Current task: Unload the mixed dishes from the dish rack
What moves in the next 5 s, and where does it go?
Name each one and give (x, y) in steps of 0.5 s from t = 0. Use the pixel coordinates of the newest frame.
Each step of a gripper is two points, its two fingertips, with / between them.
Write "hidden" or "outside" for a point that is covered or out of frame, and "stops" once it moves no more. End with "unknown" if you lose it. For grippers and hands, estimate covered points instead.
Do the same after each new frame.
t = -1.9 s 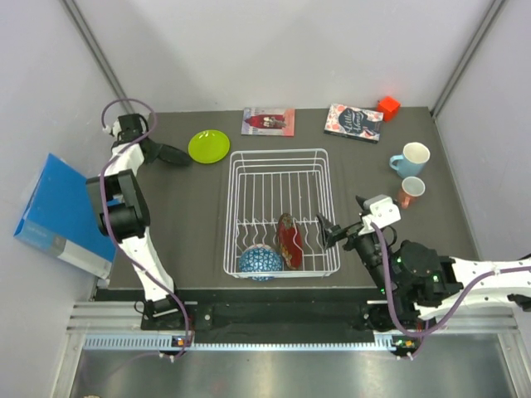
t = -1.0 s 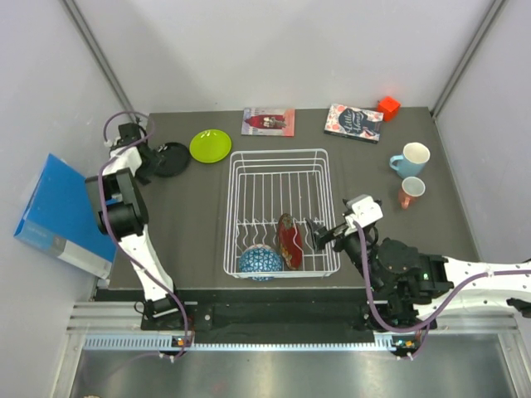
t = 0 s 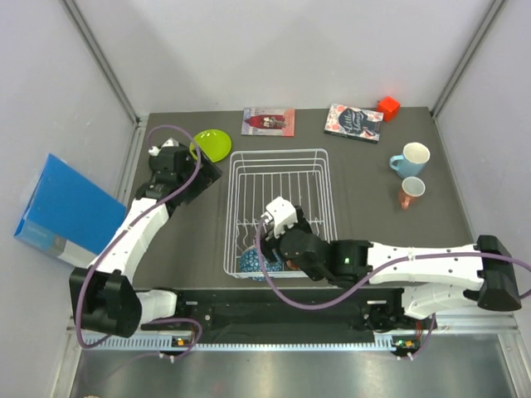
red floral plate: (290, 241) (290, 241) (289, 240) hidden (297, 217) (298, 229) (292, 234) (290, 234) (278, 221) (237, 185) (206, 175)
robot's left gripper: (201, 190)/(221, 173) (197, 193)/(218, 177) (198, 198)/(219, 182) (200, 198)/(221, 183) (210, 182)/(232, 169) (240, 184)/(261, 180) (255, 208)/(274, 212) (266, 220)/(271, 222) (273, 221)/(273, 221) (251, 198)/(251, 198) (174, 173)/(174, 173)
robot's right gripper: (262, 240)/(284, 222) (267, 233)/(282, 225) (275, 233)/(278, 232) (278, 233)/(278, 233) (289, 222)/(289, 221) (295, 249)/(295, 248) (288, 256)/(288, 256) (287, 255)/(287, 255) (288, 257)/(289, 249) (293, 251)/(308, 229) (315, 221)/(353, 203)

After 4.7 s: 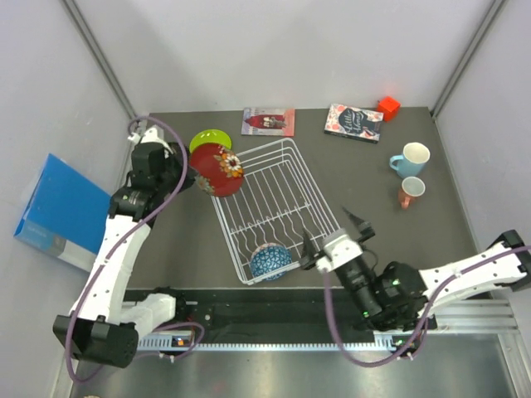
red floral plate: (216, 170) (197, 180) (183, 189) (186, 196) stops
robot's left gripper: (196, 173)/(196, 173) (157, 175)/(157, 175) (170, 204)/(170, 204) (173, 202)/(173, 202) (172, 220)/(182, 203) (166, 216)/(180, 193) (209, 213)/(234, 204) (257, 225)/(283, 243) (257, 229)/(274, 249) (257, 242)/(269, 264) (260, 240)/(266, 250)
robot's right gripper: (304, 228)/(341, 205) (326, 217)/(362, 202) (316, 225)/(351, 208) (310, 229)/(345, 211) (308, 231)/(342, 212) (300, 227)/(335, 209) (306, 191)/(340, 182) (302, 195)/(334, 185) (317, 187)/(351, 179) (317, 189)/(351, 182) (316, 191)/(350, 183)

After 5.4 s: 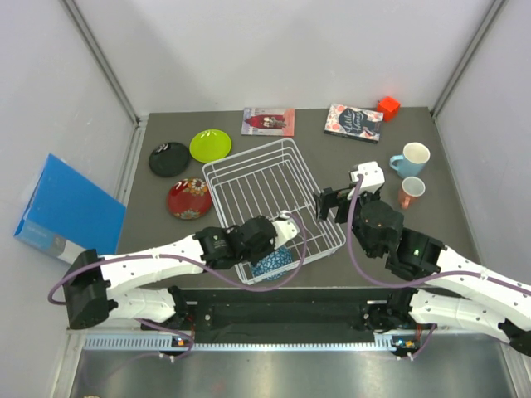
blue patterned bowl: (271, 261) (269, 257) (270, 258) (270, 259) (270, 260) hidden hidden (276, 247) (290, 241) (293, 214) (303, 201)
robot's left gripper: (262, 245)/(265, 249) (260, 239)/(261, 240) (261, 239)/(262, 241) (261, 243)/(262, 245) (262, 243)/(263, 244) (260, 243)/(261, 245) (263, 243)/(264, 245) (271, 229)/(273, 231) (277, 222)/(278, 223) (271, 189)/(272, 190) (295, 188)/(296, 188)
robot's right gripper: (316, 192)/(349, 184) (316, 192)/(349, 185) (316, 195)/(349, 187) (314, 200)/(346, 197) (318, 202)/(338, 202) (324, 203)/(324, 203) (321, 201)/(321, 201) (320, 201)/(320, 201) (317, 199)/(333, 199) (332, 184)/(357, 185) (337, 174)/(358, 175)

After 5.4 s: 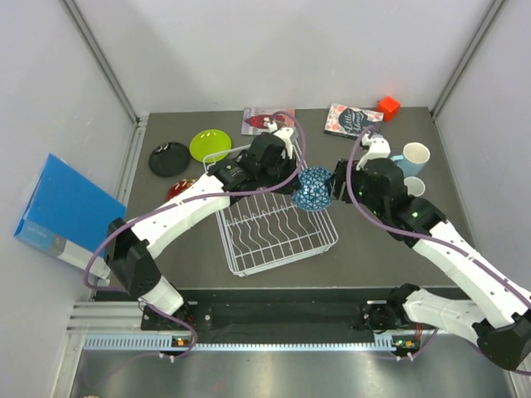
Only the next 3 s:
blue patterned bowl: (313, 189) (317, 191) (351, 165) (351, 161) (348, 152) (348, 159) (348, 162)
robot's left gripper: (299, 186)/(300, 187) (298, 185)/(303, 186) (246, 164)/(275, 162) (232, 181)/(261, 179) (229, 184)/(257, 183) (232, 186)/(261, 186) (234, 189)/(262, 187)
robot's right gripper: (327, 181)/(347, 181) (330, 184)/(331, 183) (364, 168)/(366, 169) (363, 166)/(364, 167) (360, 162)/(361, 162) (350, 163)/(362, 169) (350, 154)/(367, 162)

